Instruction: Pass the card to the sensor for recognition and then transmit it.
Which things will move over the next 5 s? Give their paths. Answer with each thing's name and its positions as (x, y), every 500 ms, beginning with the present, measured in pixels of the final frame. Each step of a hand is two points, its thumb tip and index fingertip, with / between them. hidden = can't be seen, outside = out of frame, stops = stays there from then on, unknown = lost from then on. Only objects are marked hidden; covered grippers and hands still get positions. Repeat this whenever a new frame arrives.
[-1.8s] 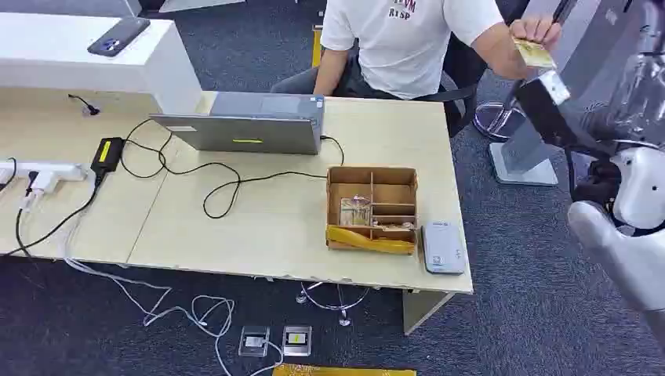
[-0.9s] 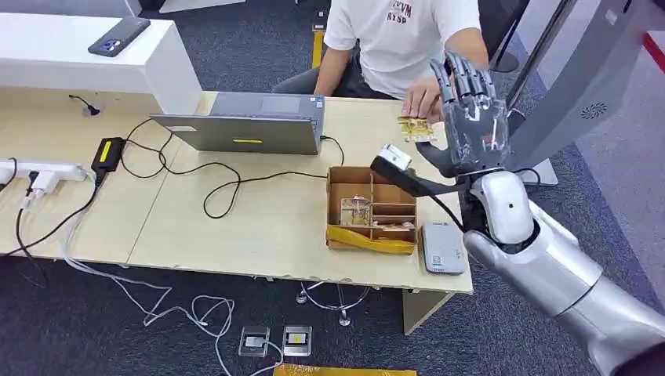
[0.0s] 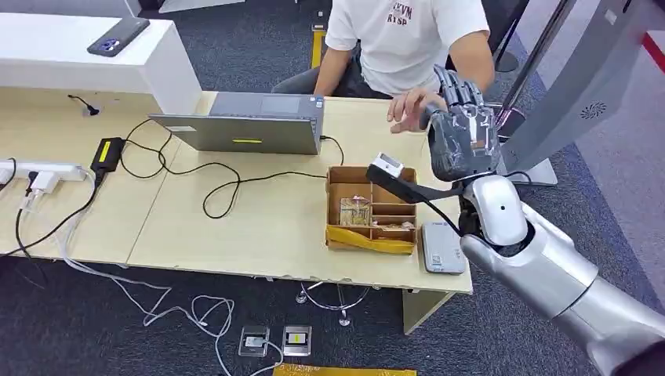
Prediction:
robot hand: (424, 115)/(437, 69) (422, 125)/(436, 74) (441, 163)/(460, 118) (455, 196)/(477, 156) (453, 220)/(473, 182) (444, 236)/(461, 199) (444, 244)/(461, 208) (446, 246)/(462, 210) (451, 246)/(469, 209) (466, 211)/(490, 172) (489, 153)/(516, 110)
human hand on the right: (392, 131)/(390, 119) (387, 128)/(391, 136) (377, 122)/(382, 131) (370, 118)/(375, 127) (368, 118)/(374, 127) (368, 119)/(373, 128) (367, 120)/(372, 128) (367, 120)/(372, 129) (367, 120)/(372, 129) (395, 124)/(403, 135) (443, 130)/(456, 145)

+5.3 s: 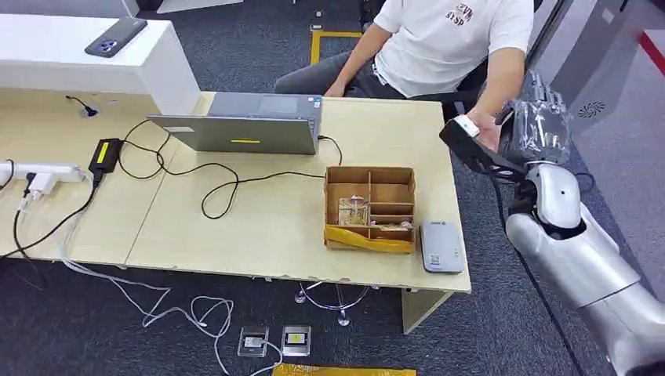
robot hand: (502, 118)/(532, 73) (486, 124)/(519, 71) (471, 131)/(507, 70) (446, 149)/(479, 80) (416, 176)/(441, 97) (389, 209)/(400, 139) (378, 233)/(395, 165) (375, 263)/(390, 200) (383, 271)/(391, 210) (386, 275)/(389, 216) (375, 261)/(378, 203)
human hand on the left: (335, 102)/(317, 108) (335, 102)/(317, 108) (335, 102)/(317, 108) (335, 102)/(317, 108) (335, 102)/(317, 108) (342, 86)/(324, 89) (354, 62)/(335, 62) (356, 65)/(338, 68) (362, 72)/(344, 75) (366, 78)/(349, 80) (367, 78)/(351, 80)
human hand on the right: (472, 133)/(487, 152) (449, 126)/(462, 141) (427, 119)/(436, 130) (420, 119)/(427, 127) (423, 123)/(428, 128) (412, 103)/(415, 111) (388, 78)/(384, 91) (379, 88)/(372, 99) (386, 90)/(379, 100) (392, 91)/(385, 101) (393, 91)/(386, 101)

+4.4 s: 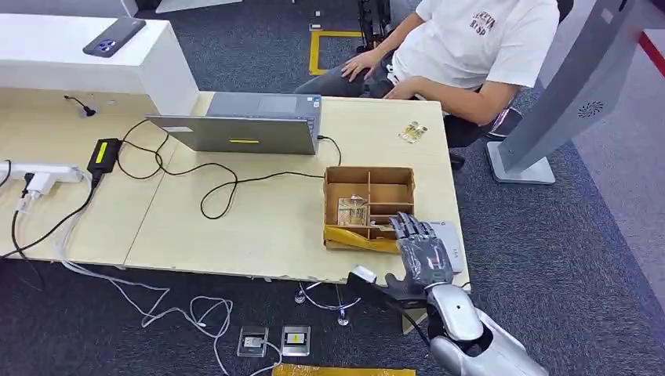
thin tan card: (392, 222) hidden hidden hidden (392, 222) (392, 222) (392, 222) (390, 220) (387, 217) (385, 213) (380, 208)
robot hand: (389, 277)/(392, 219) (377, 264)/(380, 205) (366, 250)/(369, 191) (366, 247)/(369, 189) (373, 249)/(377, 193) (380, 249)/(385, 194) (386, 249)/(393, 195) (391, 231)/(400, 190) (393, 212)/(403, 184) (388, 205)/(397, 177) (382, 200)/(391, 171)

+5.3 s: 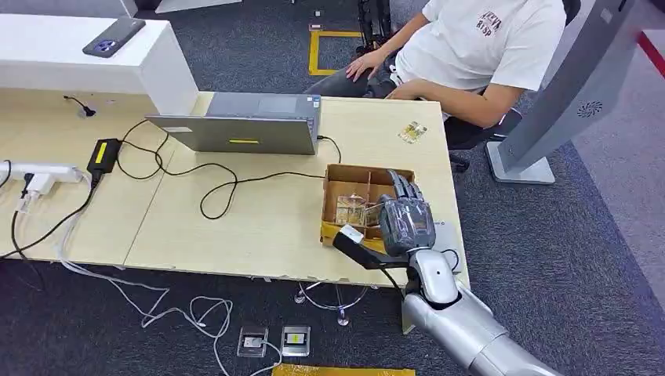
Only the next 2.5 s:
thin tan card: (380, 208) (407, 148) (422, 129) (441, 112) (454, 107) (448, 111)
robot hand: (382, 199)/(391, 171) (408, 138)/(431, 103) (425, 112)/(447, 74) (448, 92)/(472, 53) (465, 96)/(489, 47) (462, 110)/(483, 46)
human hand on the left: (369, 78)/(353, 80) (370, 78)/(354, 80) (333, 83)/(321, 88) (298, 85)/(287, 93) (267, 80)/(256, 87) (249, 75)/(240, 81)
human hand on the right: (394, 91)/(387, 102) (393, 59)/(389, 65) (412, 96)/(406, 103) (434, 116)/(433, 122) (446, 113)/(455, 115) (442, 111)/(452, 113)

